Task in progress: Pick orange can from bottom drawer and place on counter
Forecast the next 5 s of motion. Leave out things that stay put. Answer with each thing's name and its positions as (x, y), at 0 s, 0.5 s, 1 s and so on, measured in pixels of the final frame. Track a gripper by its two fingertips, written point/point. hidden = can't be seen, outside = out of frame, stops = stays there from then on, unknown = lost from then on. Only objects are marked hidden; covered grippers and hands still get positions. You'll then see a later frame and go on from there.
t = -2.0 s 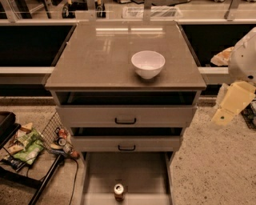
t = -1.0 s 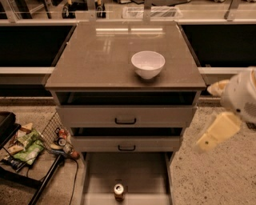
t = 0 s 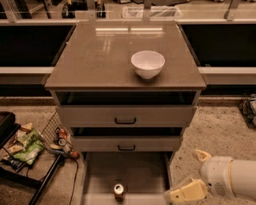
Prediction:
robot gripper with yellow fingers: (165, 196)/(193, 153) (158, 203)/(183, 164) (156, 203)/(176, 168) (139, 203)/(159, 164) (128, 202)/(145, 161) (119, 203)/(135, 169) (118, 203)/(133, 169) (121, 203)/(129, 171) (121, 203)/(127, 170) (120, 203)/(124, 170) (116, 203)/(118, 178)

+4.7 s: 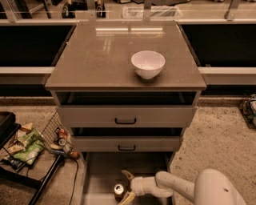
orange can: (119, 193) (118, 195) (118, 193) (117, 190) (116, 187) (121, 172) (129, 148) (135, 125) (135, 119) (135, 97) (132, 64)
robot gripper with yellow fingers: (119, 203)/(122, 171) (114, 202)/(115, 181) (111, 197)/(113, 182) (110, 192)/(112, 179) (108, 187)/(111, 175) (113, 169)/(116, 158) (120, 145)/(124, 134) (125, 120)/(130, 109) (124, 112)/(130, 102) (125, 89)/(131, 80) (122, 51)/(129, 45)

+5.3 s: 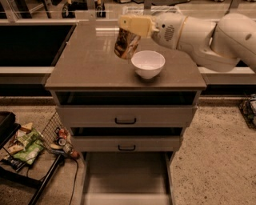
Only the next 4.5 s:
orange can: (128, 38) (125, 13) (118, 11) (109, 20) (99, 28) (97, 34) stops
robot gripper with yellow fingers: (119, 21)/(126, 18) (117, 5)/(123, 5) (109, 4)/(115, 3) (98, 10)/(103, 8) (88, 16)/(92, 12) (85, 24)/(90, 20) (84, 26)/(88, 22) (82, 27)/(89, 22) (78, 30)/(90, 22) (85, 23)/(97, 12)

